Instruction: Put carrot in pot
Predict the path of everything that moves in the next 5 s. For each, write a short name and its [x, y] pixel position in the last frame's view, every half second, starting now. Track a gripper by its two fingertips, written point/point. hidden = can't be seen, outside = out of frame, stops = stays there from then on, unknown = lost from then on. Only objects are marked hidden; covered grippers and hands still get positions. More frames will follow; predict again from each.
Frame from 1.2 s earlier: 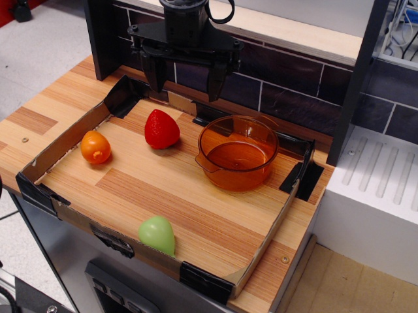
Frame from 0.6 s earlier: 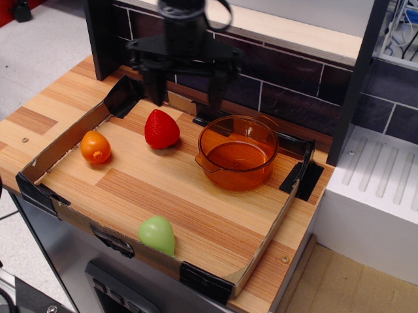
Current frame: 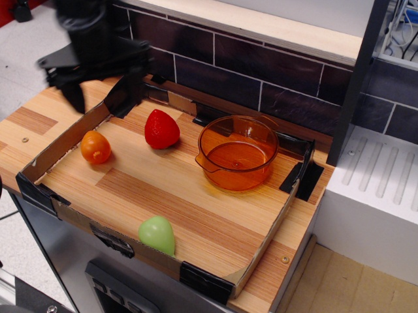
orange toy carrot: [95, 147] [95, 147] [95, 147] [95, 147] [97, 147] [94, 143] [142, 121] [203, 115] [237, 135] [235, 155] [236, 161]
black robot gripper: [81, 113]/[133, 103] [74, 140]/[126, 126] [77, 157]/[126, 140] [79, 166]/[127, 147] [83, 167]/[122, 153] [80, 164]/[117, 150] [126, 143]/[167, 130] [186, 136]/[228, 125] [219, 142]/[263, 132] [203, 123]/[254, 110] [182, 86]/[241, 70]

